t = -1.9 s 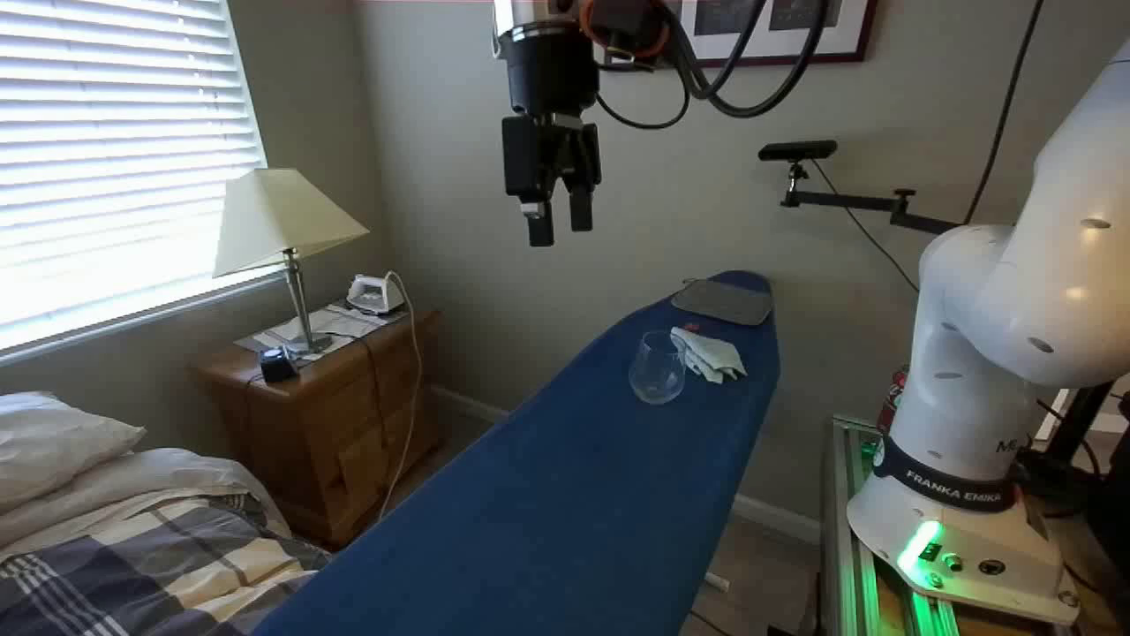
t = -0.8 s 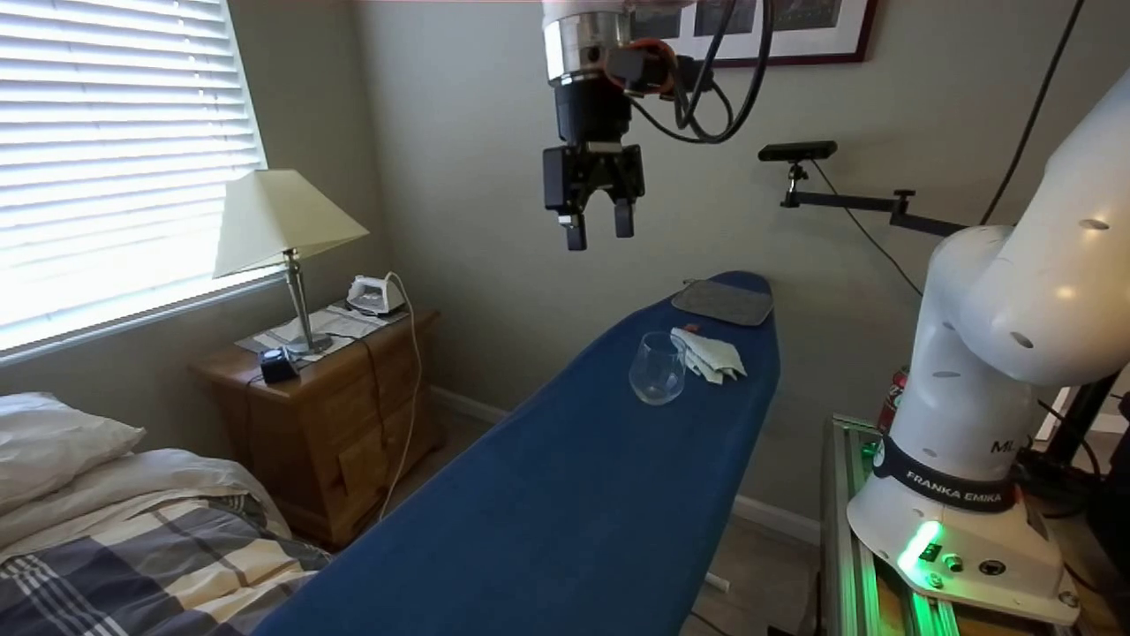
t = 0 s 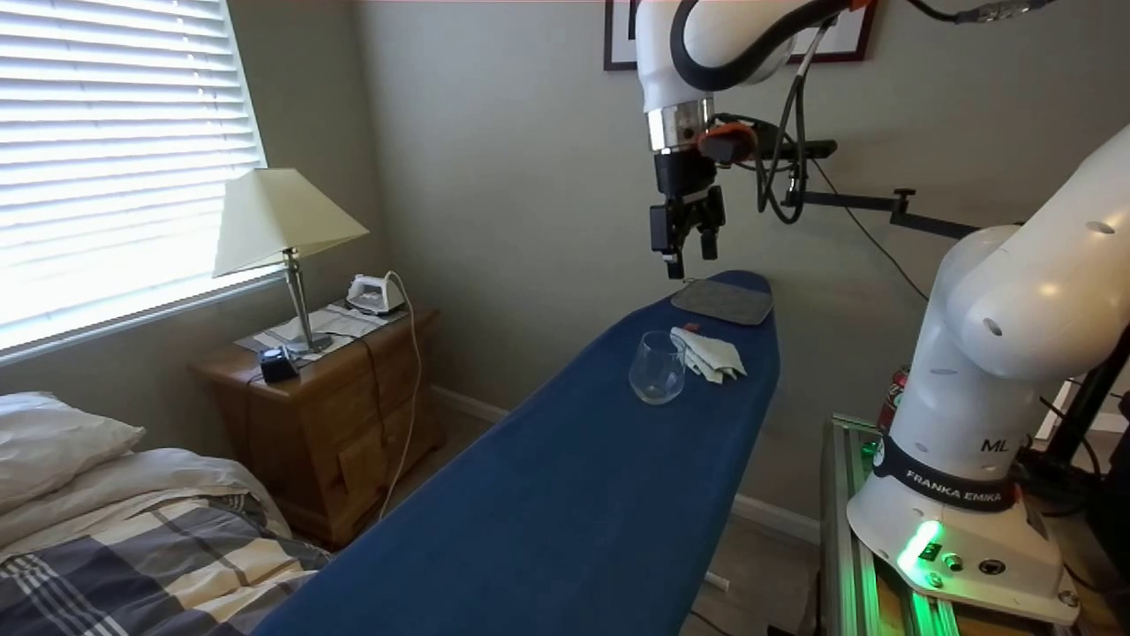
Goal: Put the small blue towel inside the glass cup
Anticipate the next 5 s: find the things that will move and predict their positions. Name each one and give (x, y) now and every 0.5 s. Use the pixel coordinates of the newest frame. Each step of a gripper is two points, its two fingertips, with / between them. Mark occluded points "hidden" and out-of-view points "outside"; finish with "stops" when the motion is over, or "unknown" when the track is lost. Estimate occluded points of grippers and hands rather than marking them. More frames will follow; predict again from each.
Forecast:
small light blue towel: (710, 355) (710, 355) (710, 355) (710, 355) (710, 355) (710, 355) (707, 355) (697, 350) (679, 330) (664, 297) (656, 286)
gripper: (709, 258)/(678, 277) (718, 262)/(683, 279) (744, 272)/(705, 283) (734, 304)/(696, 314) (729, 328)/(692, 339) (725, 341)/(690, 353) (713, 353)/(696, 358) (698, 350)/(695, 350) (685, 317)/(683, 318) (672, 269)/(670, 270) (665, 272)/(662, 272)

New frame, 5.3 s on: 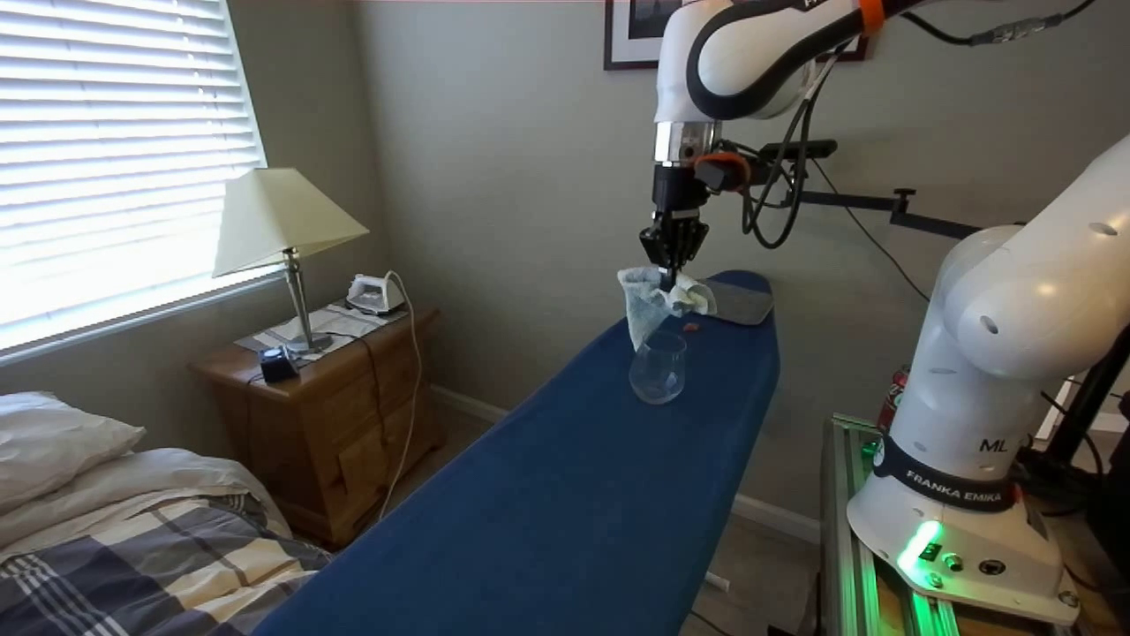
small light blue towel: (659, 300) (666, 319) (663, 333) (662, 340) stops
gripper: (671, 289)/(669, 290) (678, 311)/(676, 312) (670, 326)/(667, 326) (668, 340)/(666, 341) (667, 348)/(665, 349) (663, 344)/(661, 345) (665, 340)/(656, 344) (673, 330)/(645, 341) (669, 316)/(634, 330) (665, 306)/(642, 314) (665, 312)/(662, 313)

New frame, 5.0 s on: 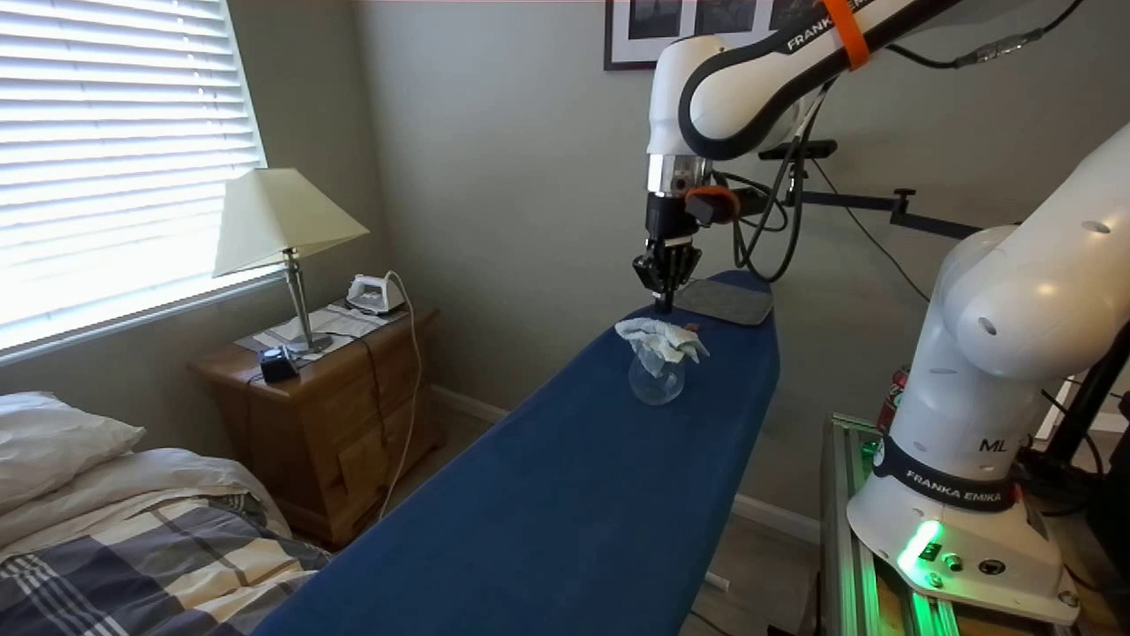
gripper: (665, 312)/(662, 313) (669, 322)/(668, 322) (669, 341)/(668, 342) (670, 359)/(669, 360) (667, 360)/(667, 360) (657, 344)/(657, 344) (653, 323)/(649, 325) (662, 297)/(637, 306) (678, 295)/(638, 301) (673, 316)/(630, 322) (667, 340)/(623, 346)

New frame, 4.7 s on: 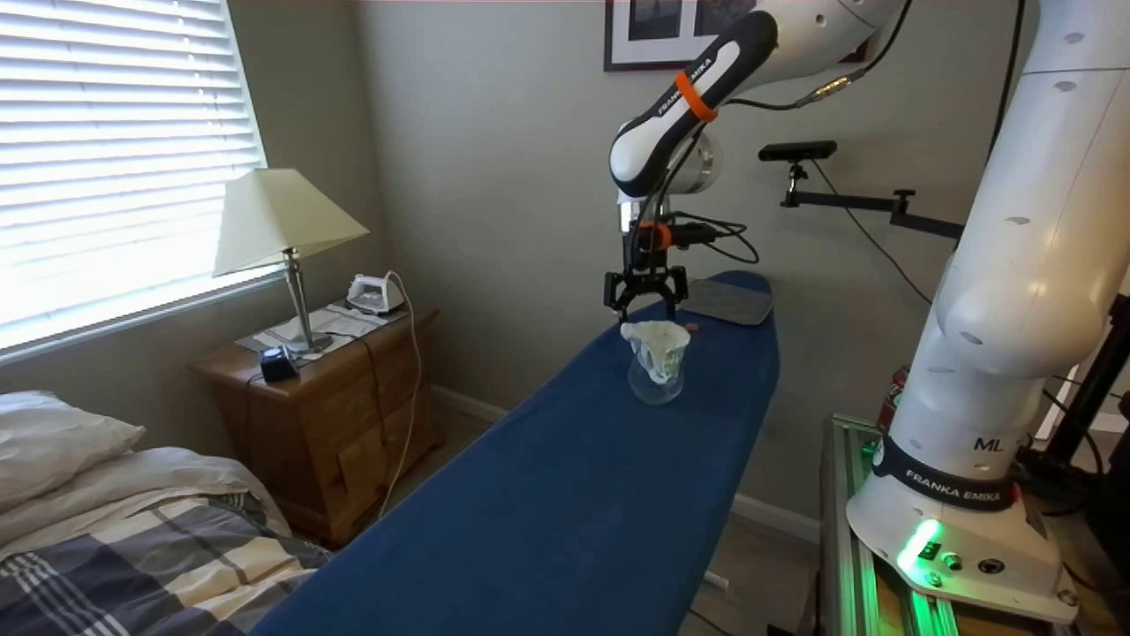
gripper: (671, 324)/(627, 330) (665, 345)/(622, 352) (653, 360)/(631, 363) (636, 352)/(634, 352) (632, 319)/(631, 319) (642, 299)/(641, 299) (660, 306)/(658, 306) (681, 317)/(679, 318) (673, 330)/(672, 330) (666, 345)/(663, 346) (667, 331)/(643, 338)

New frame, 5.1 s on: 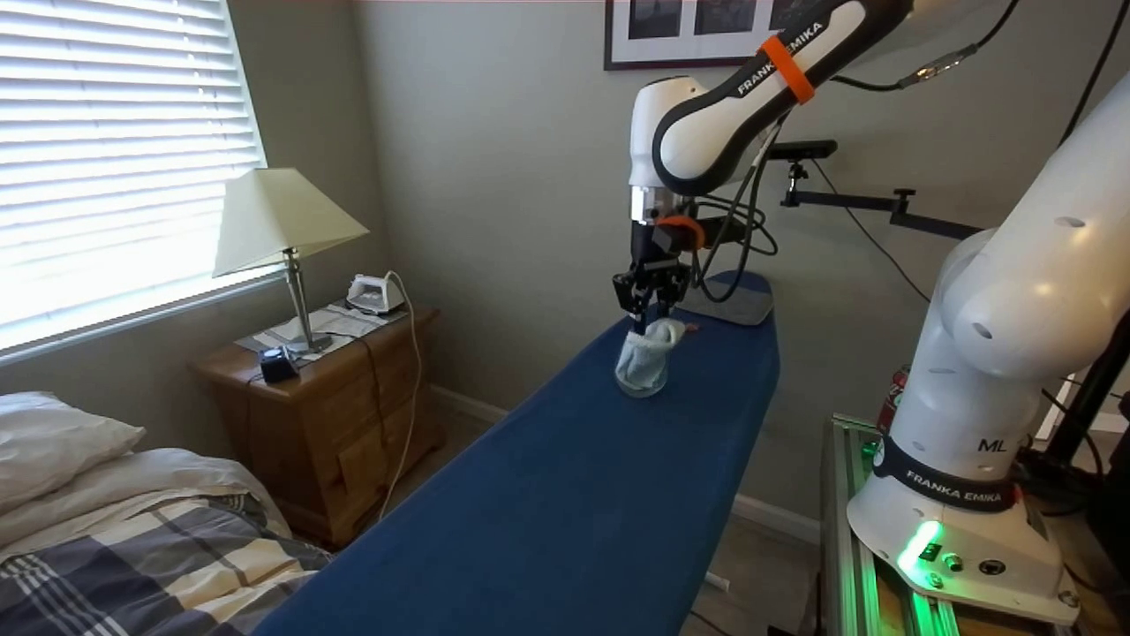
gripper: (661, 326)/(640, 332) (649, 323)/(647, 323) (648, 318)/(644, 318) (659, 304)/(633, 308) (671, 301)/(650, 305) (667, 314)/(667, 314) (664, 325)/(664, 325) (648, 329)/(648, 329) (648, 315)/(647, 315) (669, 314)/(669, 314) (670, 327)/(670, 328)

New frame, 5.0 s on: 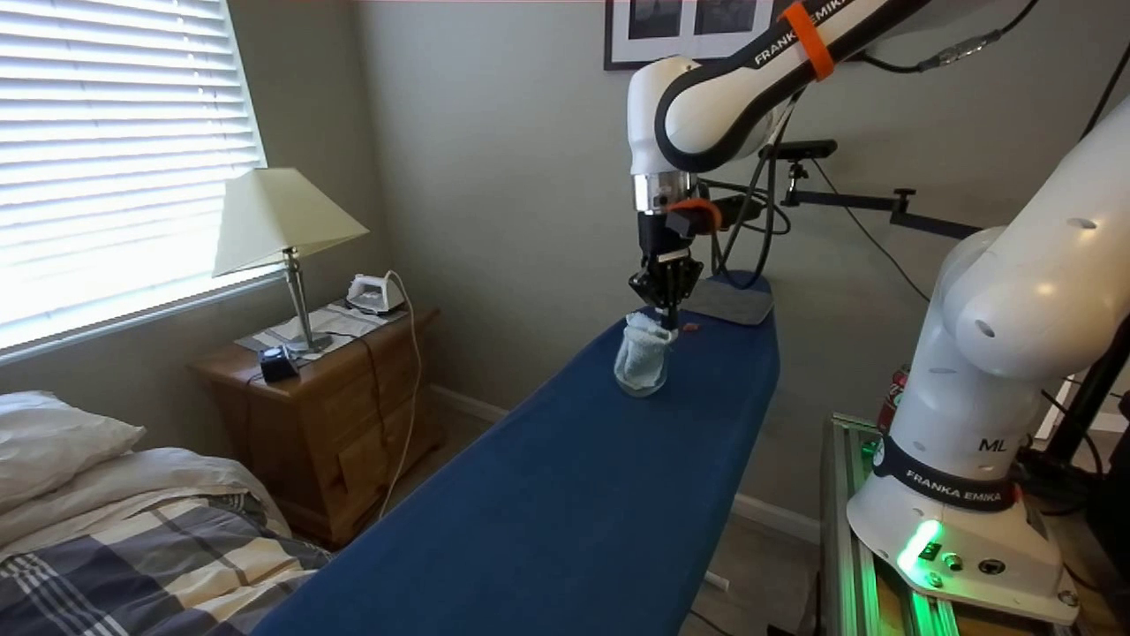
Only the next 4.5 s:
gripper: (670, 327)/(670, 328) (656, 335)/(655, 335) (650, 340)/(650, 340) (654, 348)/(654, 348) (655, 355)/(655, 355) (650, 348)/(650, 348) (643, 331)/(643, 331) (645, 310)/(638, 312) (665, 287)/(636, 296) (681, 272)/(639, 284)

